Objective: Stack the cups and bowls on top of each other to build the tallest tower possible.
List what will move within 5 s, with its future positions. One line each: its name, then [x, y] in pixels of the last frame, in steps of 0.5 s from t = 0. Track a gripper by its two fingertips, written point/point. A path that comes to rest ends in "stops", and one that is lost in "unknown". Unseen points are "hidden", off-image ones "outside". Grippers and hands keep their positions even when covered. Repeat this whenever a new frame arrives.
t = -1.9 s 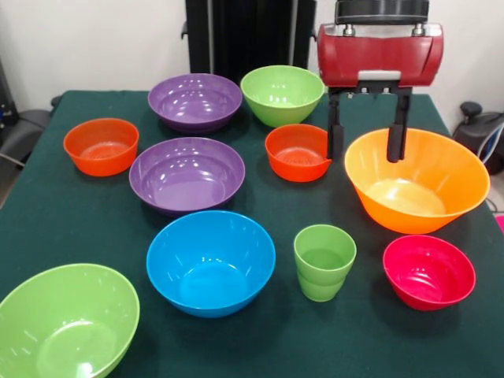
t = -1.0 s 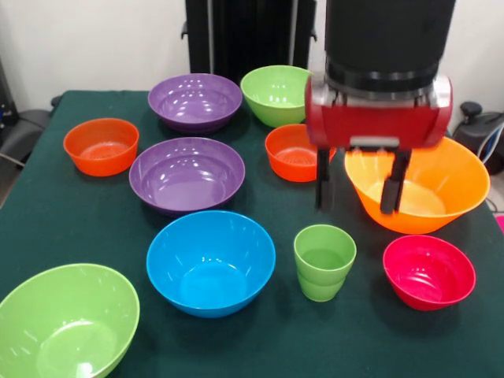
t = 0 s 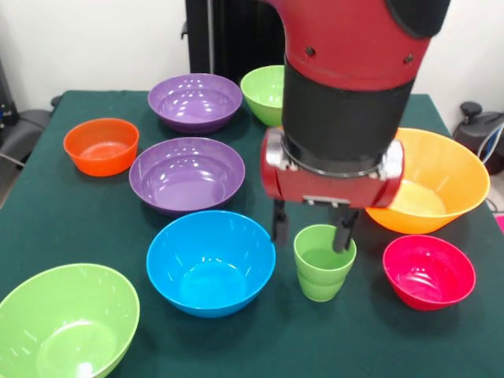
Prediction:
gripper: [337, 251]/[292, 246] [315, 194]/[268, 186] [317, 158]/[267, 148] [310, 156]/[266, 148] [308, 172]/[266, 164] [309, 183]/[269, 175] [317, 203]/[278, 196] [326, 230]/[286, 223] stops

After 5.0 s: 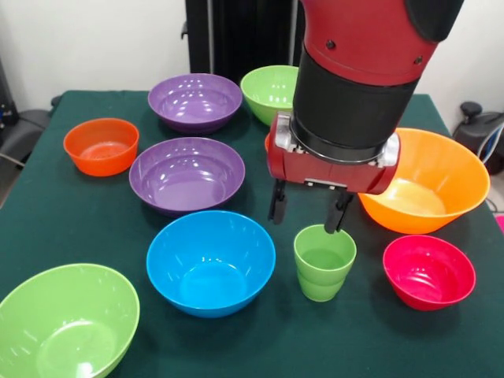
green cup: [324, 262] [324, 262] [324, 262] [324, 262] [324, 262] [324, 262] [324, 262] [331, 271] [334, 277] [339, 271] [337, 264]
gripper: [328, 231]/[287, 224] [324, 239]/[287, 232] [323, 248]/[288, 243] [323, 261]/[288, 255] [320, 265]/[286, 258] [319, 264]/[287, 257] [321, 263]/[289, 256] [305, 268]/[305, 268] [306, 273]/[306, 273] [313, 262]/[313, 262] [309, 255]/[309, 255]

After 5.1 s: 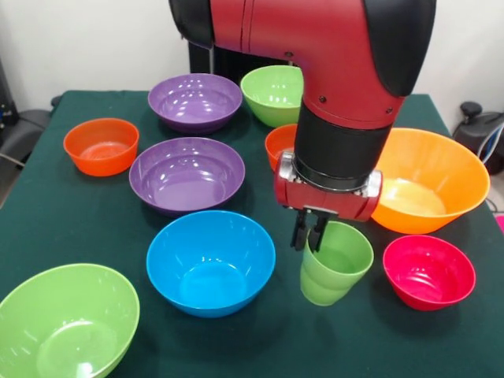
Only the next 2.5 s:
green cup: [335, 262] [314, 242] [285, 211] [254, 181] [229, 172] [217, 171]
shallow purple bowl: [187, 176] [187, 176] [187, 176] [175, 174] [149, 172] [136, 173]
small orange bowl: [101, 146] [101, 146] [101, 146] [98, 145] [89, 142] [84, 139]
gripper: [308, 251]/[308, 251] [290, 232]/[290, 232] [259, 198]/[259, 198] [233, 165]/[233, 165] [205, 162]/[205, 162] [195, 160]/[195, 160]

